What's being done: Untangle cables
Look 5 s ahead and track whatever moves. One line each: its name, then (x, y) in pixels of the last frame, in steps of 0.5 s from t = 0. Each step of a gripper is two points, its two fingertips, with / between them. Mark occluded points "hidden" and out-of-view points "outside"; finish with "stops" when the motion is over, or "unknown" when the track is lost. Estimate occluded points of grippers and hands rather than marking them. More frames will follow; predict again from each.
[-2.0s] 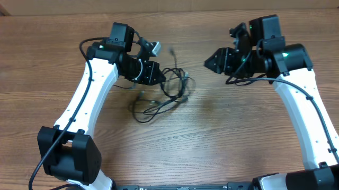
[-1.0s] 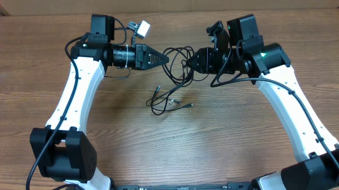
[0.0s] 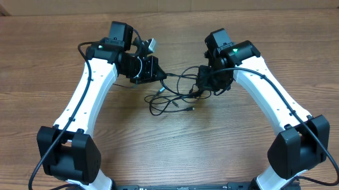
thin black cable: (183, 95) (183, 92) (180, 105) (181, 104) (182, 104) (184, 92) (184, 84) (184, 85) (200, 92) (192, 92) (182, 92)
black cable with silver plug: (175, 94) (177, 91) (173, 106) (174, 106) (176, 106) (180, 92) (181, 82) (179, 83) (194, 90) (187, 91) (178, 91)
black cable with white tag: (172, 98) (174, 97) (171, 108) (171, 108) (172, 108) (176, 96) (177, 89) (174, 85) (187, 92) (182, 96) (174, 97)
robot's left gripper: (163, 76)/(163, 76) (147, 74)/(154, 73) (160, 75)/(167, 73) (179, 86)/(190, 85) (195, 104)/(195, 104) (196, 76)/(196, 76) (183, 67)/(183, 67) (168, 60)/(168, 60) (137, 77)/(137, 77) (130, 79)/(132, 77) (163, 67)/(176, 63)
robot's right gripper: (206, 89)/(206, 89) (198, 79)/(198, 79) (178, 81)/(196, 85) (245, 66)/(261, 76) (249, 69)/(266, 78) (212, 67)/(224, 72) (193, 67)/(206, 72) (203, 79)/(205, 79) (231, 91)/(231, 91) (205, 75)/(205, 75) (189, 80)/(189, 80)

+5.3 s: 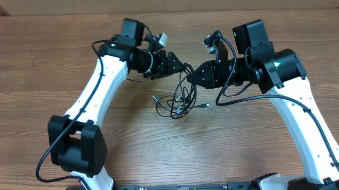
thin black cable: (183, 94) (183, 87) (183, 82) (183, 87) (200, 90) (218, 92) (205, 92) (205, 88) (259, 51) (297, 39) (321, 48)
black cable with silver plug: (179, 94) (180, 87) (180, 82) (174, 85) (149, 89) (121, 94) stops
black cable with white tag: (176, 99) (177, 92) (176, 85) (163, 84) (139, 90) (117, 98) stops
robot's left gripper: (174, 73)/(185, 69) (168, 72)/(177, 70) (169, 58)/(183, 54) (135, 61)/(142, 58) (110, 76)/(125, 73) (94, 75)/(108, 72) (135, 73)/(148, 72) (174, 62)/(188, 65) (177, 61)/(191, 65) (173, 69)/(187, 72) (177, 70)/(192, 74)
robot's right gripper: (191, 80)/(191, 80) (194, 74)/(194, 74) (189, 79)/(189, 79) (217, 95)/(217, 95) (230, 93)/(230, 93) (245, 83)/(245, 83) (217, 74)/(217, 74) (209, 63)/(209, 63) (259, 33)/(259, 33) outside outside

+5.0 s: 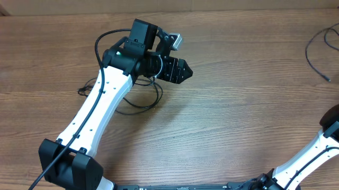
black cable with silver plug: (121, 94) (121, 94) (121, 94) (121, 94) (121, 94) (121, 94) (121, 93) (122, 92) (165, 68) (171, 58) (170, 65)
black cable with white tag: (117, 98) (117, 98) (117, 98) (117, 98) (117, 98) (117, 98) (117, 98) (118, 99) (171, 89) (180, 90) (179, 103)
robot's left gripper: (177, 70)/(192, 74) (175, 65)/(190, 69) (128, 66)/(146, 61) (93, 74)/(111, 64) (83, 75)/(101, 65) (85, 75)/(102, 65) (85, 75)/(102, 64) (91, 72)/(107, 63) (109, 69)/(125, 62) (130, 68)/(149, 66) (148, 76)/(162, 81)
robot's right gripper: outside (337, 34)/outside (238, 39)/(259, 49) (174, 74)/(195, 69) (148, 88)/(161, 80) (145, 78)/(153, 72) (146, 80)/(151, 77) (157, 80)/(157, 80) (172, 36)/(172, 36) (169, 15)/(169, 15) (174, 26)/(174, 26)

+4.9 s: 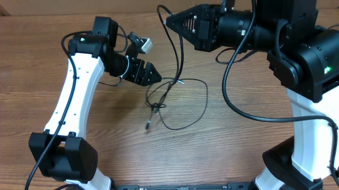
black cable with silver plug: (168, 66) (176, 62) (202, 62) (228, 61) (250, 62) (265, 66) (297, 77) (311, 96) (311, 105) stops
black cable with white tag: (177, 104) (185, 97) (165, 94) (145, 90) (131, 81) (128, 64) (128, 62) (141, 61) (145, 62) (158, 64) (167, 53)
robot's left gripper: (148, 75)/(161, 78) (156, 80)/(167, 88) (160, 81)/(160, 81) (123, 80)/(123, 80) (102, 82)/(102, 82) (114, 51)/(114, 51) (121, 42)/(121, 42) (138, 46)/(138, 46) (142, 48)/(142, 48) (159, 45)/(159, 45) (164, 33)/(164, 33)
robot's right gripper: (173, 24)/(173, 24) (174, 28)/(174, 28) (177, 37)/(177, 37) (234, 9)/(234, 9) outside (323, 5)/(323, 5) outside outside outside (285, 8)/(290, 19) (234, 16)/(246, 21)

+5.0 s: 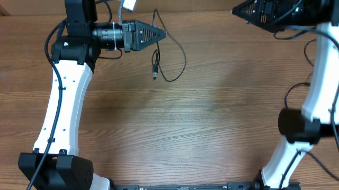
black cable with white tag: (167, 53) (167, 58) (166, 62) (166, 60) (164, 63) (161, 71) (160, 70) (171, 72) (183, 74) (227, 72) (333, 74)
robot's left gripper: (164, 33)/(164, 33) (170, 46)/(170, 46) (169, 45)/(169, 45) (168, 32)/(168, 32) (159, 46)/(159, 46) (160, 48)/(160, 47) (120, 43)/(120, 43) (157, 52)/(157, 52) (170, 50)/(170, 50) (147, 55)/(163, 50) (133, 56)/(153, 51)
robot's right gripper: (234, 16)/(246, 21) (194, 56)/(210, 58) (181, 77)/(192, 82) (193, 86)/(196, 87) (178, 76)/(184, 74) (160, 95)/(161, 94) (215, 82)/(215, 82) (205, 73)/(217, 72) (181, 69)/(182, 65) (241, 27)/(241, 27) outside

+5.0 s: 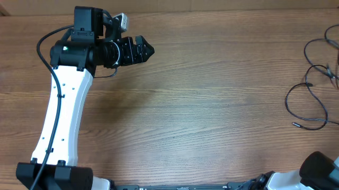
black cable with white tag: (333, 74) (307, 86) (297, 91) stops
robot's left gripper: (133, 56)/(153, 51) (134, 58)/(155, 52) (133, 58)/(156, 52) (133, 58)/(156, 52) (133, 58)/(155, 52) (126, 58)/(150, 52) (126, 58)/(150, 52) (126, 58)/(150, 52) (122, 58)/(147, 52) (97, 75)/(126, 72) (93, 105)/(122, 106)
robot's right gripper: outside outside (272, 17)/(297, 28) (247, 56)/(275, 59) (240, 57)/(272, 46) (240, 89)/(274, 74) (232, 111)/(261, 99) (227, 116)/(254, 103) stops

